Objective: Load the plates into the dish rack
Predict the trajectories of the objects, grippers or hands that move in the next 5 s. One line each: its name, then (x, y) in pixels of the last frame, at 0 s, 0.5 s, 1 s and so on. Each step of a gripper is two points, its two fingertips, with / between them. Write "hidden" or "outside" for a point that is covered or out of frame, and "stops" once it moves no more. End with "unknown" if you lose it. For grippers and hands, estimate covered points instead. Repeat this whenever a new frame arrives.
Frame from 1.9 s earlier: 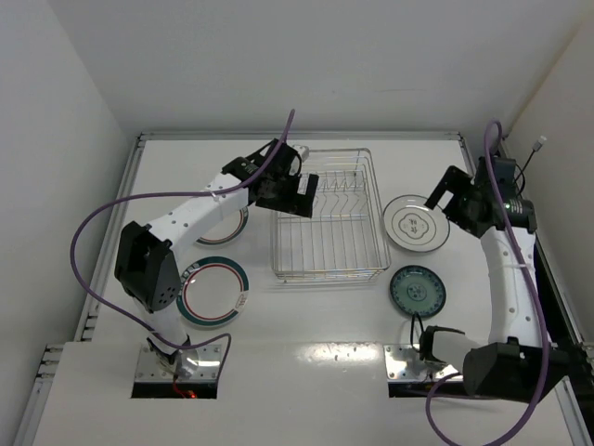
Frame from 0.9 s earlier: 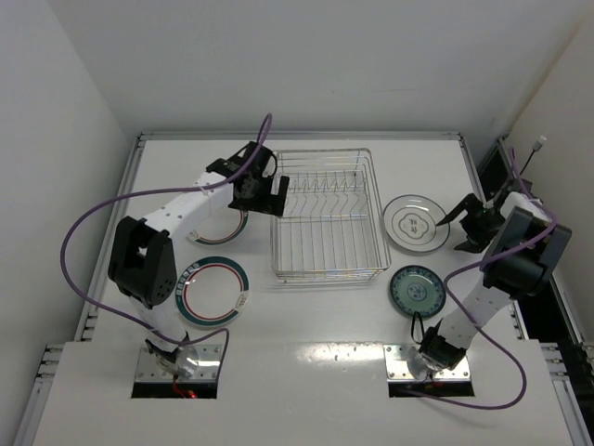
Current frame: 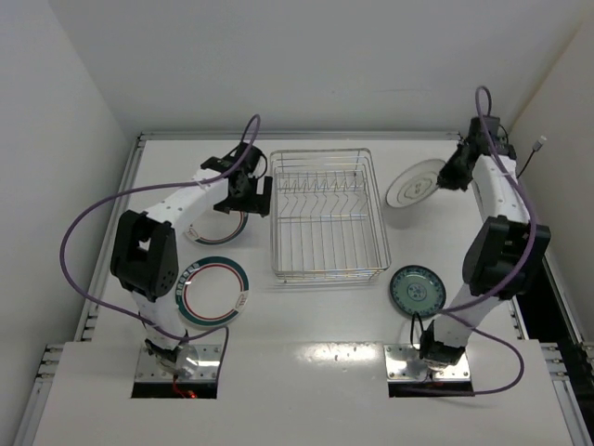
white plate with thin dark rim: (418, 183) (389, 132) (373, 168) (366, 181) (363, 183) stops
small blue patterned plate: (418, 291) (418, 291) (418, 291) (418, 291) (418, 291) (418, 291) (418, 291) (417, 291) (409, 279) (402, 274) (397, 263)
robot's left gripper: (233, 212)/(263, 214) (213, 213)/(244, 214) (210, 210)/(241, 212) (209, 210)/(240, 211) (209, 211)/(240, 212) (209, 211)/(240, 212) (210, 214)/(242, 215) (210, 214)/(241, 215) (208, 213)/(240, 214) (207, 211)/(238, 212) (201, 210)/(232, 210)
robot's right gripper: (439, 184)/(440, 184) (411, 127)/(411, 127) (392, 158)/(392, 158) (380, 171)/(380, 171) (372, 181)/(383, 180) (436, 215)/(463, 228) (422, 288)/(448, 310) (411, 296)/(432, 318) (415, 281)/(431, 300) (418, 268)/(430, 281) (413, 277)/(413, 277)

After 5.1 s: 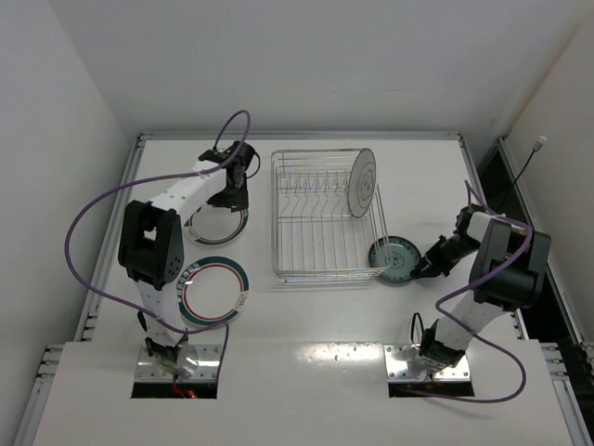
small blue patterned plate: (395, 259) (417, 214) (438, 169) (378, 138) (361, 167) (351, 188) stops
white plate with green and red rim: (215, 217) (215, 217) (215, 217) (215, 217) (215, 217) (215, 217) (215, 217) (221, 212) (233, 202) (236, 186) (239, 165)
robot's left gripper: (201, 210)/(232, 210) (201, 210)/(232, 210) (201, 210)/(232, 210) (201, 210)/(232, 210) (201, 210)/(232, 210) (194, 208)/(225, 207) (154, 222)/(180, 206) (185, 220)/(203, 201) (206, 208)/(206, 208) (209, 190)/(209, 190) (210, 169)/(210, 169)
robot's right gripper: (414, 275)/(415, 276) (457, 216)/(457, 216) (457, 179)/(457, 179) (393, 144)/(393, 144) (374, 164)/(374, 164) (357, 178)/(361, 177) (349, 158)/(361, 157) (350, 156)/(361, 155) (354, 165)/(366, 164) (327, 157)/(339, 159) (293, 152)/(301, 158)

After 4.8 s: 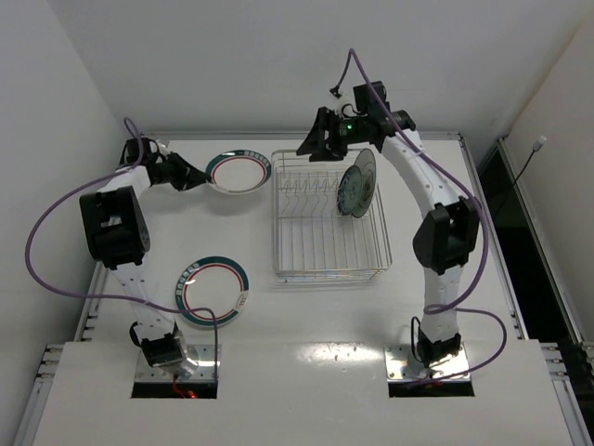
white plate with green and red rim: (239, 172) (239, 153) (249, 156) (255, 164) (258, 170) (264, 170) (267, 171) (268, 171) (269, 170) (269, 169) (271, 163)
robot's left gripper: (211, 177)/(211, 177) (207, 155)/(207, 155) (224, 165)/(224, 165) (226, 166)/(226, 166) (230, 170)/(230, 170) (231, 171)/(231, 171) (237, 171)/(237, 171) stops
robot's right gripper: (300, 153)/(309, 158) (287, 156)/(295, 164) (281, 149)/(289, 158) (281, 156)/(290, 165) (284, 168)/(293, 177) (286, 169)/(294, 177) (306, 147)/(313, 156) (290, 159)/(297, 168) (289, 159)/(296, 168) (318, 152)/(324, 162) (289, 170)/(292, 173)

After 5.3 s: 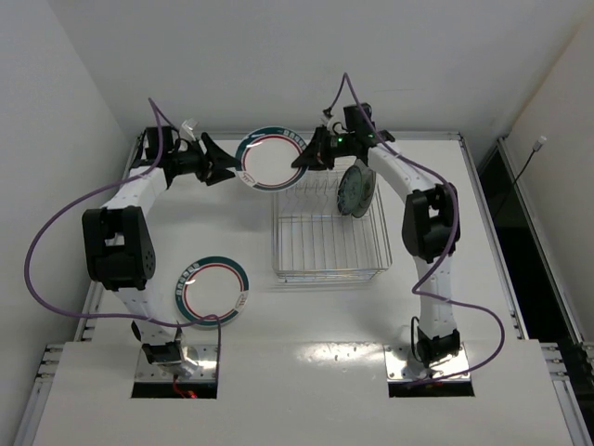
white plate with green and red rim: (272, 159) (334, 150) (352, 164) (357, 170) (359, 173) (352, 176) (344, 183) stops
robot's left gripper: (236, 172)/(241, 164) (179, 194)/(196, 182) (153, 221)/(176, 206) (151, 225)/(174, 212) (149, 225)/(173, 212) (149, 225)/(173, 212) (160, 242)/(184, 229) (175, 257)/(198, 243) (194, 253)/(214, 238) (200, 226)/(219, 212) (189, 277)/(213, 260)
robot's right gripper: (295, 165)/(295, 166) (358, 152)/(359, 152) (358, 170)/(359, 170) (371, 170)/(372, 170) (372, 167)/(372, 167) (361, 173)/(361, 173) (349, 183)/(353, 182) (327, 166)/(355, 163) (319, 183)/(345, 178) (327, 209)/(349, 199) (328, 228)/(347, 218)

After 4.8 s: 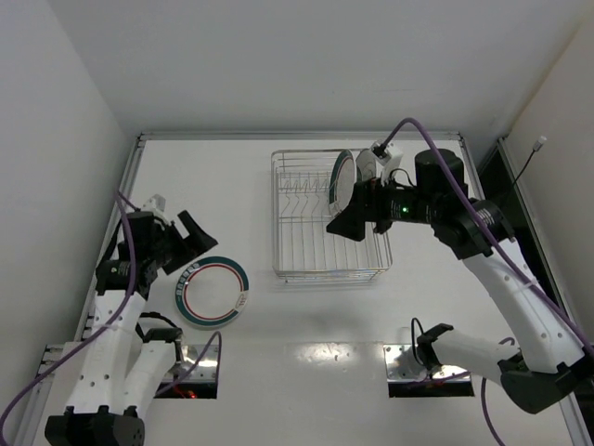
white plate with green and red rim: (212, 292) (212, 292) (212, 292) (211, 293) (214, 279) (221, 253) (228, 242) (228, 242) (228, 242) (235, 235) (229, 196)
robot's left gripper: (195, 255)/(217, 242) (176, 279)/(200, 257) (178, 300)/(198, 273) (201, 322)/(214, 293) (215, 310)/(223, 281) (220, 275)/(228, 248) (211, 250)/(220, 225) (203, 233)/(214, 208) (203, 270)/(216, 247) (219, 257)/(222, 249) (209, 212)/(209, 211)
robot's right gripper: (328, 227)/(347, 216) (322, 218)/(343, 210) (316, 212)/(337, 205) (323, 227)/(343, 218) (326, 228)/(346, 218) (326, 220)/(347, 211) (324, 217)/(345, 209) (322, 215)/(343, 206) (322, 214)/(342, 206) (323, 211)/(344, 204) (324, 208)/(345, 202)

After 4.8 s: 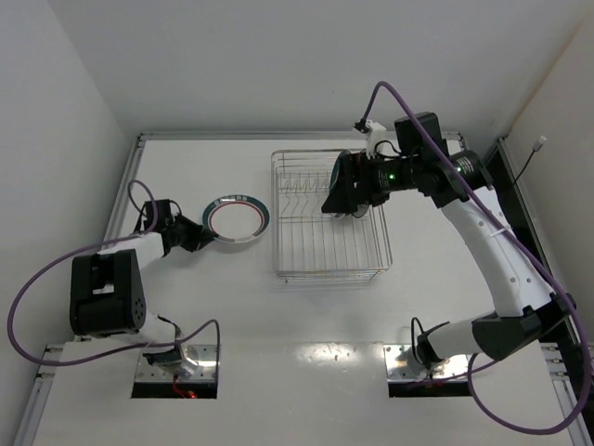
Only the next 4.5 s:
white plate with green and red rim: (236, 218) (218, 157) (263, 168) (287, 169) (325, 168) (346, 175) (344, 173) (344, 174) (333, 180) (333, 180)
robot's left gripper: (217, 235)/(217, 235) (201, 176)/(201, 176) (238, 189)/(239, 189) (270, 201)/(271, 196) (232, 196)/(252, 174) (211, 208)/(233, 187) (203, 209)/(225, 188) (203, 209)/(224, 187) stops
robot's right gripper: (324, 208)/(345, 202) (318, 202)/(338, 198) (301, 187)/(318, 193) (304, 178)/(304, 178) (345, 151)/(346, 151) (354, 176)/(355, 176) (350, 171)/(352, 171) (348, 172)/(351, 172) (342, 169)/(346, 169) (323, 175)/(355, 174)

